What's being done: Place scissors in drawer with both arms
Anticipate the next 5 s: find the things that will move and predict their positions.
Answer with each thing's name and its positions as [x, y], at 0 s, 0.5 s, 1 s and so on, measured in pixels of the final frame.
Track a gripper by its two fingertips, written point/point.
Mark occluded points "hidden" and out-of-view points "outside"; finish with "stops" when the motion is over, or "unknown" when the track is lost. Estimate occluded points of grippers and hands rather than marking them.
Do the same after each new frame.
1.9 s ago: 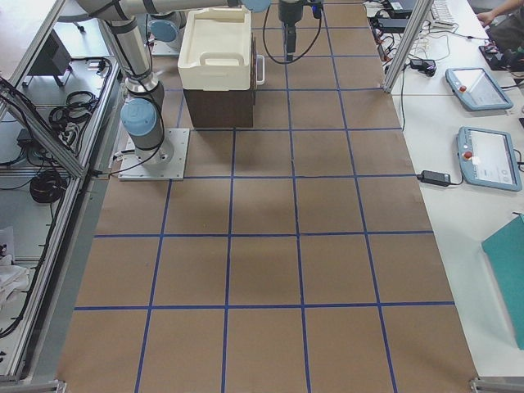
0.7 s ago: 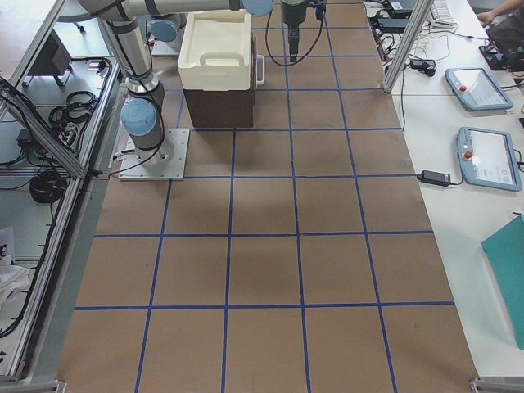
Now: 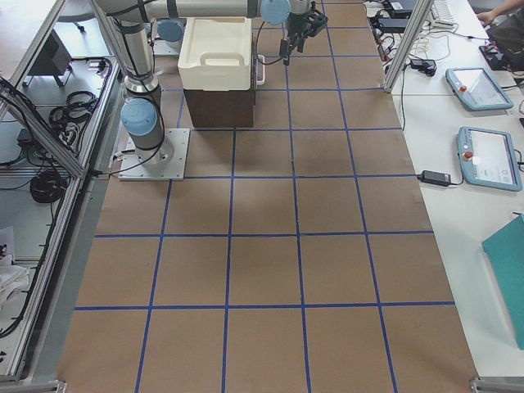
robot's left gripper: outside/[267, 4] outside outside [256, 7]/[241, 6] [257, 11]/[242, 10] [257, 13]/[243, 11] [255, 15]/[241, 14] [254, 15]/[240, 14] [253, 16]/[242, 15] [250, 17]/[244, 16] [255, 12]/[250, 11]
robot's right gripper: [299, 53]/[286, 65] [295, 56]/[279, 63] [289, 63]/[271, 65] [287, 69]/[268, 68] [283, 70]/[264, 68] [279, 71]/[261, 68] stops

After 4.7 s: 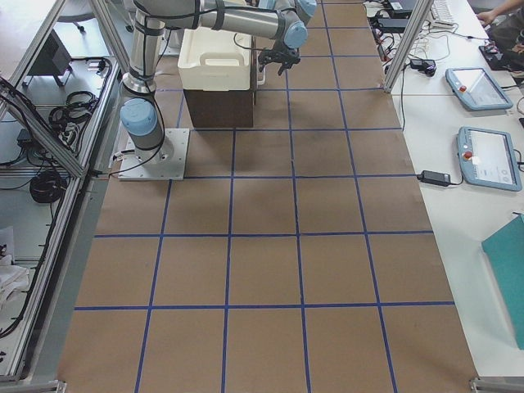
wooden drawer with white handle: [237, 73] [238, 73] [239, 73] [243, 73] [249, 73] [255, 74] [259, 74] [263, 74] [266, 74] [268, 74] [270, 75]
robot's left gripper: [250, 17]/[245, 16] [259, 7]/[254, 6] outside outside outside outside stops
robot's right gripper: [278, 75]/[261, 72] [277, 74]/[259, 71] [278, 75]/[261, 72] [285, 74]/[268, 73] [290, 73]/[273, 74] [296, 72]/[279, 73] [301, 72]/[284, 73] [305, 72]/[288, 74] [308, 73]/[291, 76] stops

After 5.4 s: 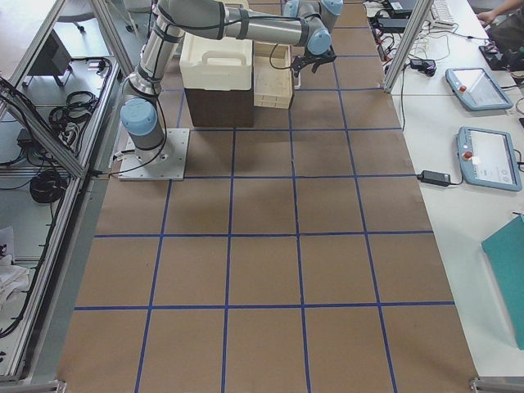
orange-handled scissors: hidden hidden hidden hidden hidden hidden [276, 58] [274, 63] [270, 69] [268, 71] [266, 73]
robot's left gripper: outside outside outside outside [283, 10]/[277, 9] [281, 32]/[274, 31] [277, 53]/[270, 52] [277, 65]/[270, 64] [273, 70]/[266, 68] [270, 71]/[263, 70] [270, 72]/[261, 70]
robot's right gripper: [312, 73]/[296, 76] [314, 72]/[297, 76] [314, 68]/[297, 72] [312, 57]/[296, 63] [316, 45]/[307, 58] [312, 44]/[310, 59] [307, 45]/[309, 60] [306, 42]/[308, 58] [304, 43]/[306, 59] [300, 46]/[302, 61] [300, 46]/[302, 62]

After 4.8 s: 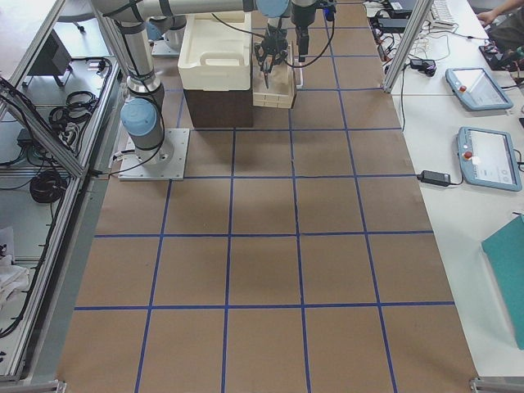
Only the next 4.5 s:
robot's left gripper: [269, 72]/[262, 70] [276, 70]/[257, 66] [282, 58]/[261, 56] [293, 20]/[274, 25] outside outside outside outside outside outside

